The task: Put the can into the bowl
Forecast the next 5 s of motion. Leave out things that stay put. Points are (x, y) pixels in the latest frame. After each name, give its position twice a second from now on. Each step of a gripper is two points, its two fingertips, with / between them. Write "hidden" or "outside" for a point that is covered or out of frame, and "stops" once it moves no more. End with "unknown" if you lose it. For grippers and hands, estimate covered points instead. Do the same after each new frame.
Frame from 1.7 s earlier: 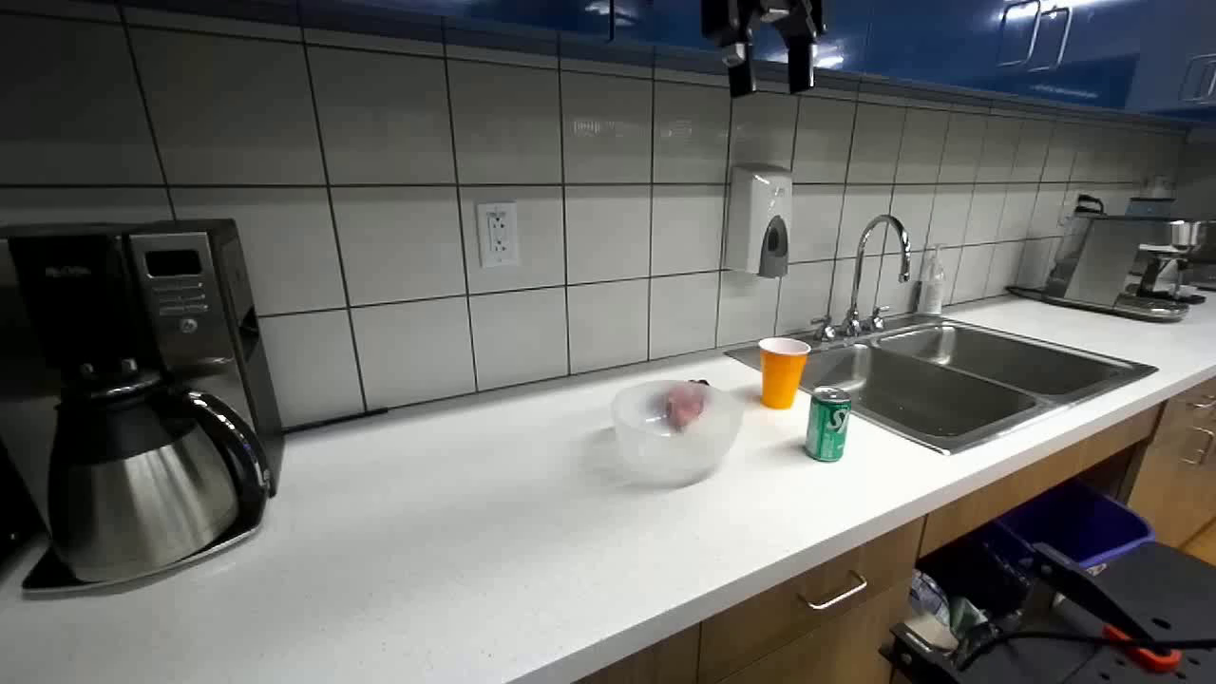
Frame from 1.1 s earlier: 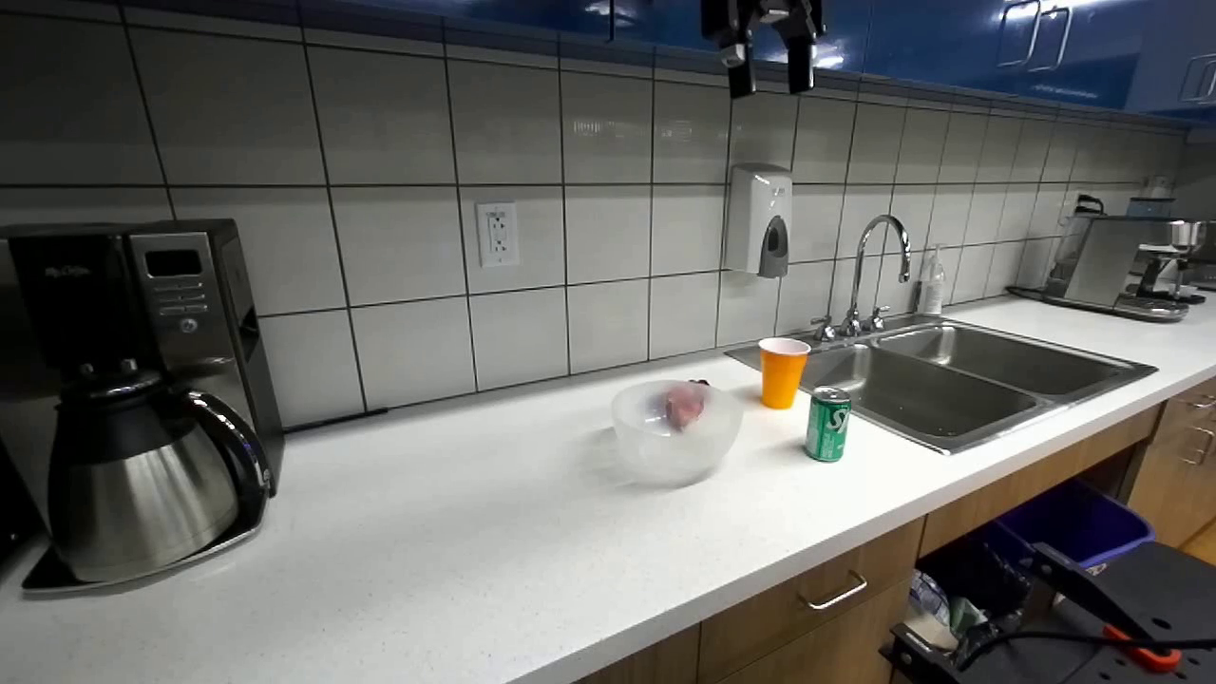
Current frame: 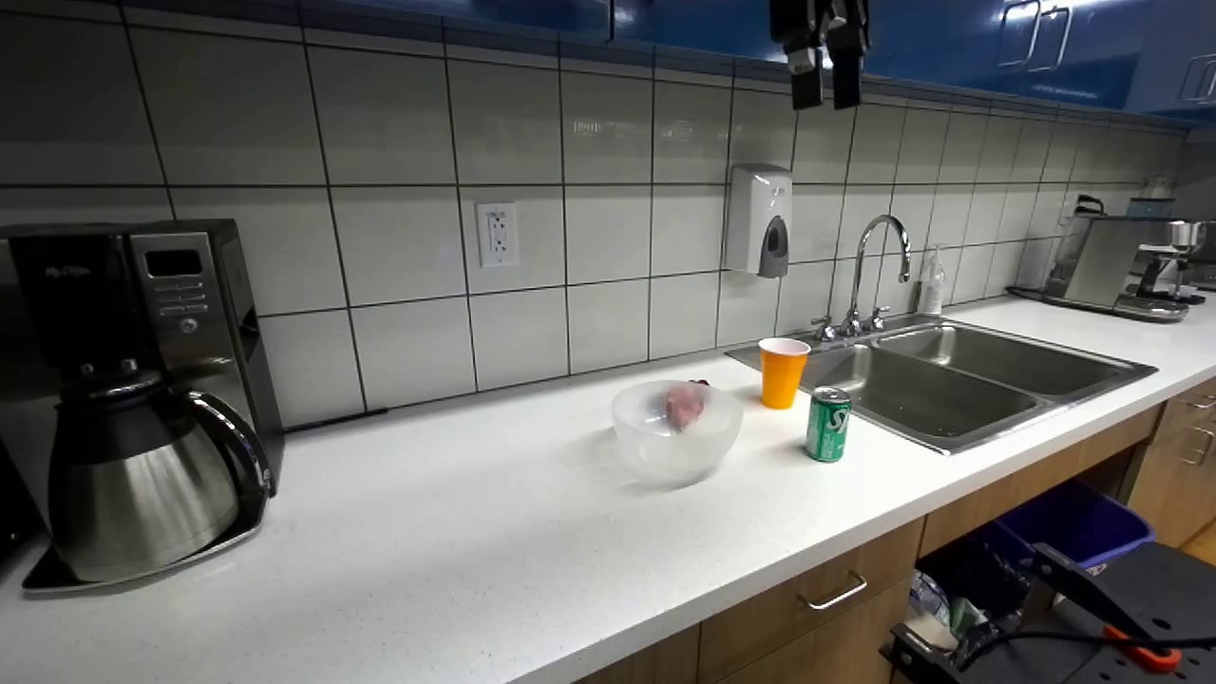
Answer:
gripper: (842, 107)/(811, 108) (884, 145)/(855, 151) (905, 194)/(872, 208) (906, 238)/(868, 255) (899, 284)/(859, 302) (899, 311)/(860, 330) (889, 327)/(850, 347) (882, 347)/(844, 367) (870, 365)/(832, 384) (860, 381)/(821, 399) (849, 392)/(810, 409)

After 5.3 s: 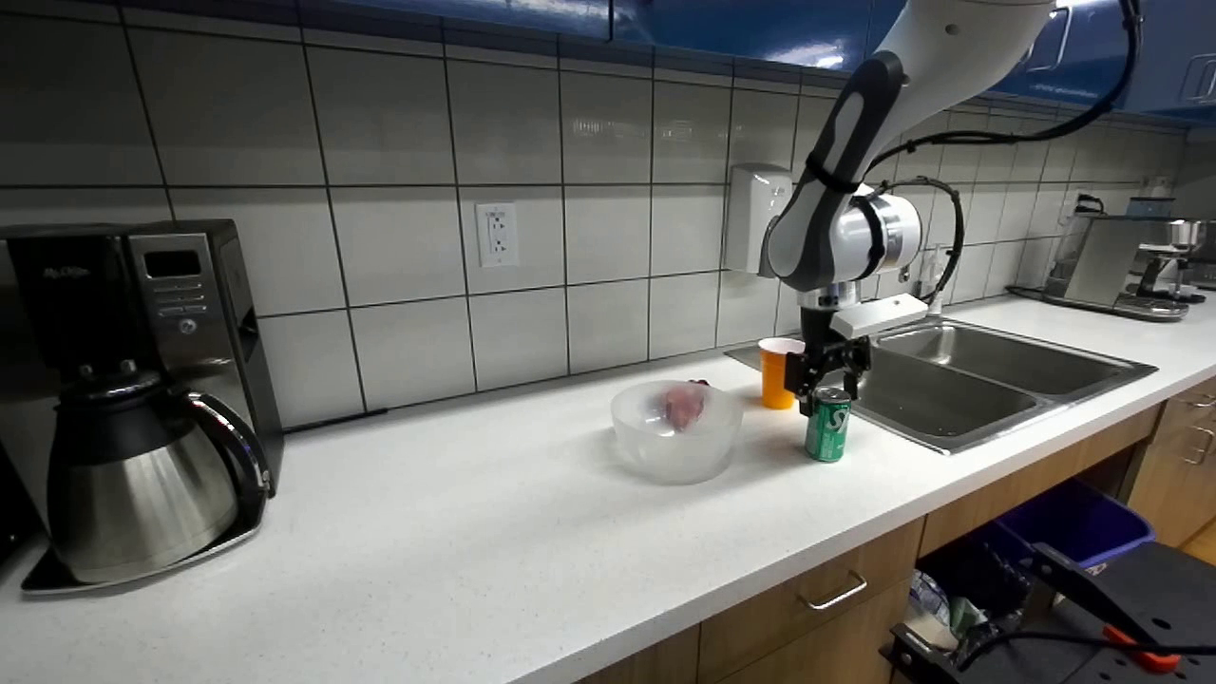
green soda can: (828, 424) (828, 424) (830, 424) (827, 409) (812, 379) (787, 353) (760, 336) (733, 342) (705, 349) (695, 378) (687, 410)
gripper: (849, 399)/(810, 416) (848, 409)/(811, 425) (841, 418)/(814, 428) (840, 410)/(813, 419) (829, 371)/(802, 380) (802, 337)/(776, 346) (767, 329)/(741, 338) (736, 332)/(710, 341) (714, 342)/(688, 352) (689, 366)/(664, 377) (691, 400)/(667, 413)

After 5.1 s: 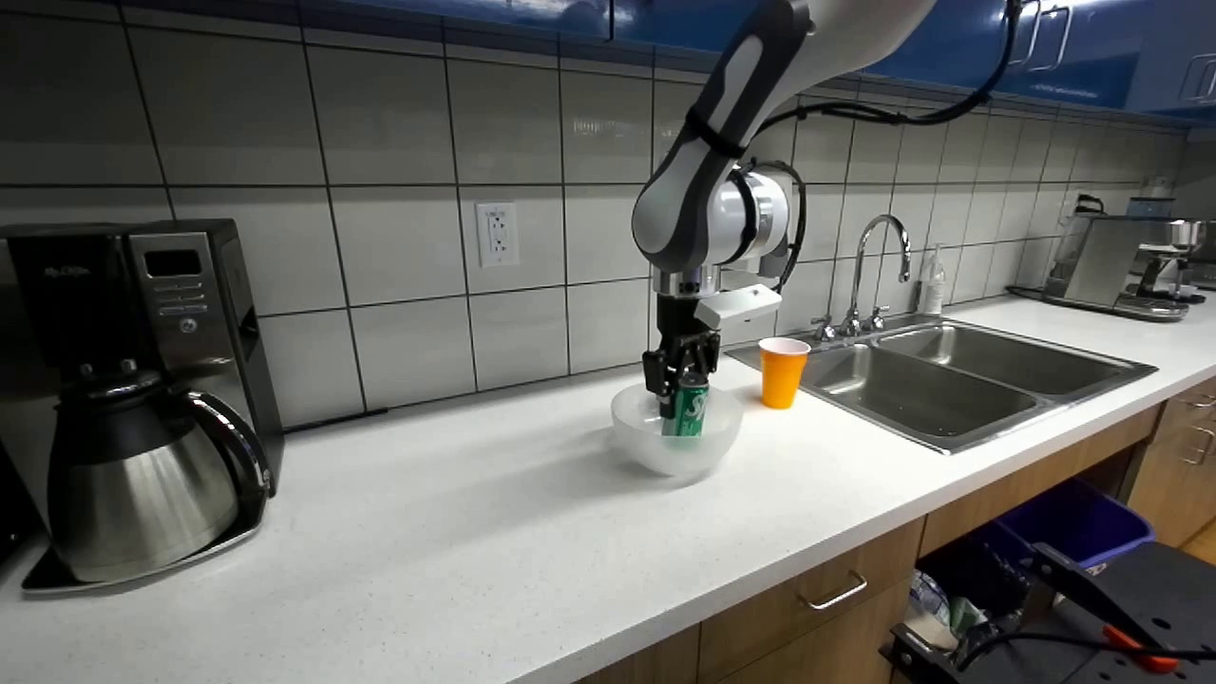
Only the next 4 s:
green soda can: (686, 414) (694, 429) (701, 445) stops
gripper: (693, 405)/(670, 418) (706, 430)/(684, 445) (706, 433)/(685, 449) (715, 427)/(684, 450) (712, 419)/(680, 441) (690, 388)/(658, 410) (677, 359)/(645, 381) (691, 350)/(657, 373) (721, 339)/(687, 364)

